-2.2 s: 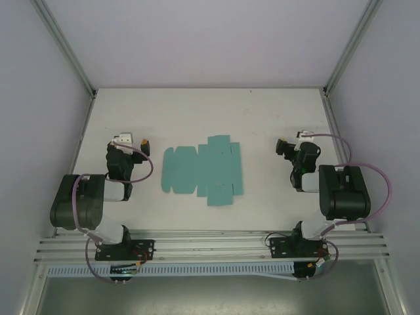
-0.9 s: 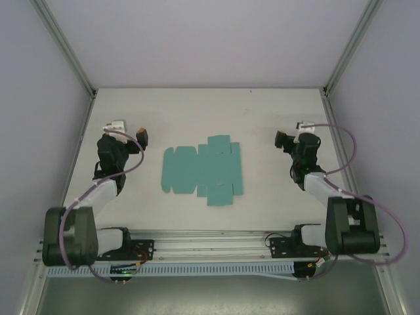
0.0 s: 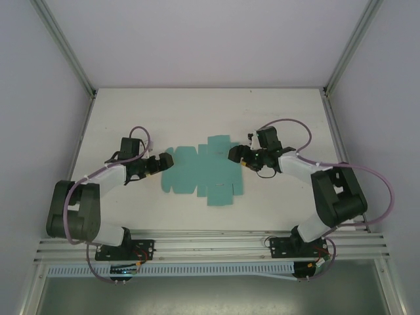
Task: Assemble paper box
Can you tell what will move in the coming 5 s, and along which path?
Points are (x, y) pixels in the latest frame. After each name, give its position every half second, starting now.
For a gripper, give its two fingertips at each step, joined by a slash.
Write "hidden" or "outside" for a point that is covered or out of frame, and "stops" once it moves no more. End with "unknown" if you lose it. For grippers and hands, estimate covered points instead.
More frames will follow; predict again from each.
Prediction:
teal paper box blank: (203, 170) (203, 169) (203, 158) (205, 151) (207, 144) (209, 140) (211, 147) (214, 155) stops
robot's left gripper: (155, 166)/(172, 160) (166, 167)/(178, 161) (174, 152)/(174, 152) (166, 138)/(166, 138) (168, 139)/(168, 139) (169, 141)/(169, 141) (161, 158)/(172, 152) (163, 151)/(175, 144) (176, 131)/(186, 124) (184, 127)/(193, 121) (194, 138)/(202, 132)
robot's right gripper: (229, 156)/(241, 160) (228, 161)/(239, 165) (231, 157)/(243, 161) (244, 141)/(255, 141) (244, 139)/(246, 138) (245, 143)/(245, 143) (243, 134)/(243, 134) (224, 133)/(224, 133) (216, 129)/(216, 129) (217, 132)/(217, 132) (219, 132)/(219, 132)

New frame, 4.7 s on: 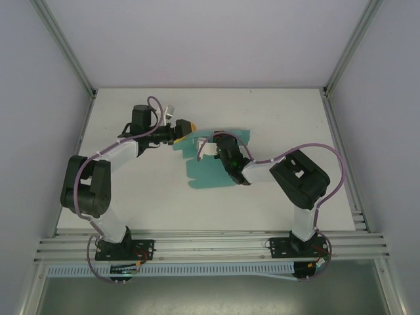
teal paper box blank: (213, 156) (213, 157) (214, 159) (220, 155) (220, 154) (221, 155) (222, 157) (223, 159) (224, 155) stops
robot's left gripper: (188, 133)/(196, 127) (198, 138)/(206, 132) (200, 141)/(207, 134) (176, 150)/(188, 144) (187, 151)/(197, 145) (197, 147)/(203, 143) (210, 141)/(214, 140) (213, 149)/(217, 148) (194, 139)/(207, 138) (170, 129)/(187, 127) (183, 116)/(195, 121)
robot's right gripper: (218, 131)/(218, 131) (217, 133)/(217, 132) (217, 134)/(217, 134) (229, 130)/(229, 130) (230, 129)/(230, 129) (231, 129)/(231, 129) (230, 130)/(230, 130) (230, 133)/(230, 133) (229, 126)/(229, 125) (229, 131)/(229, 131) (230, 132)/(230, 132)

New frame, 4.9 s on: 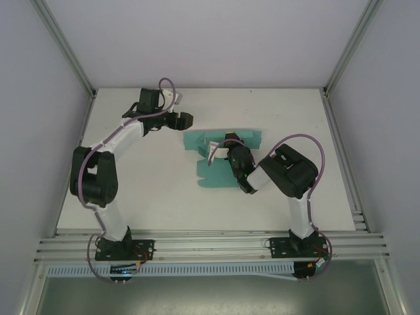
teal paper box blank: (223, 155) (223, 155) (224, 156) (224, 157) (225, 159) (226, 161) stops
robot's left gripper: (180, 114)/(193, 117) (191, 125)/(197, 130) (192, 130)/(196, 134) (189, 133)/(195, 139) (195, 138)/(195, 138) (205, 143)/(207, 144) (184, 135)/(200, 147) (174, 136)/(186, 137) (198, 149)/(204, 152) (206, 149)/(211, 154) (207, 147)/(215, 153)

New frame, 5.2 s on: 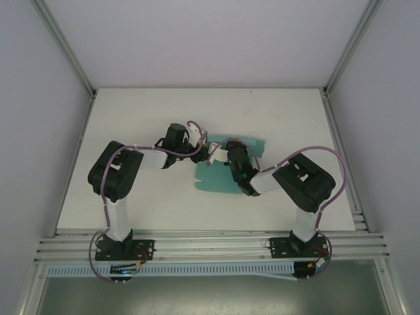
teal paper box blank: (227, 163) (222, 161) (222, 157) (223, 155) (221, 154) (219, 153) (216, 153) (213, 155) (209, 161) stops
robot's left gripper: (208, 145)/(213, 149) (210, 140)/(211, 141) (206, 138)/(207, 138) (210, 137)/(211, 137) (213, 137)/(214, 137) (214, 136)/(215, 136) (209, 134)/(210, 134) (207, 135)/(208, 135) (193, 141)/(194, 141) (191, 144)/(192, 145) (194, 143)/(195, 143)
robot's right gripper: (231, 139)/(231, 139) (232, 141)/(234, 136) (254, 132)/(277, 122) (252, 151)/(269, 148) (252, 147)/(253, 147) (252, 150)/(252, 150) (250, 149)/(250, 149) (247, 149)/(247, 149) (241, 151)/(248, 148) (241, 133)/(261, 128) (228, 144)/(246, 139)

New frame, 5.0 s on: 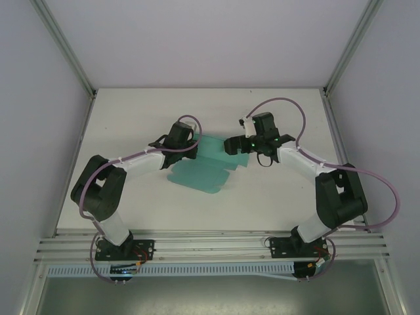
teal paper box blank: (207, 162) (210, 159) (211, 155) (212, 154) (210, 155) (209, 156) (207, 157) (205, 158) (204, 158) (204, 157) (207, 155)
robot's right gripper: (227, 144)/(246, 139) (228, 140)/(248, 139) (248, 163)/(270, 164) (239, 145)/(260, 145) (228, 145)/(250, 144) (268, 140)/(292, 144) (257, 142)/(276, 146) (231, 149)/(245, 145) (217, 146)/(229, 141) (217, 147)/(228, 142) (221, 142)/(227, 141)

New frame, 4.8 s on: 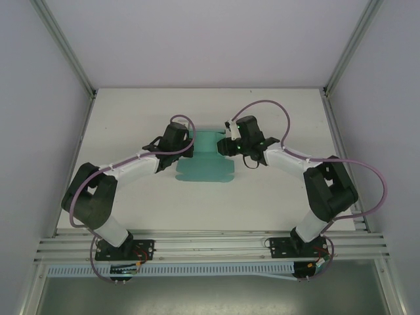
teal paper box blank: (205, 156) (209, 153) (212, 150) (214, 149) (215, 148) (216, 150) (218, 148) (218, 149) (209, 148) (205, 153) (207, 151)
robot's left gripper: (190, 140)/(191, 140) (192, 139)/(193, 139) (194, 137)/(195, 137) (194, 132)/(195, 131) (193, 136)/(194, 136) (195, 137)/(196, 137) (195, 136)/(196, 136) (195, 137)/(196, 136) (188, 135)/(189, 135) (184, 138)/(185, 138) (188, 136)/(189, 136)
robot's right gripper: (220, 144)/(226, 142) (227, 140)/(228, 140) (232, 133)/(233, 133) (234, 128)/(236, 127) (234, 132)/(235, 132) (235, 134)/(236, 133) (236, 132)/(237, 132) (235, 135)/(236, 135) (228, 131)/(245, 127) (239, 131)/(253, 128) (229, 136)/(239, 133)

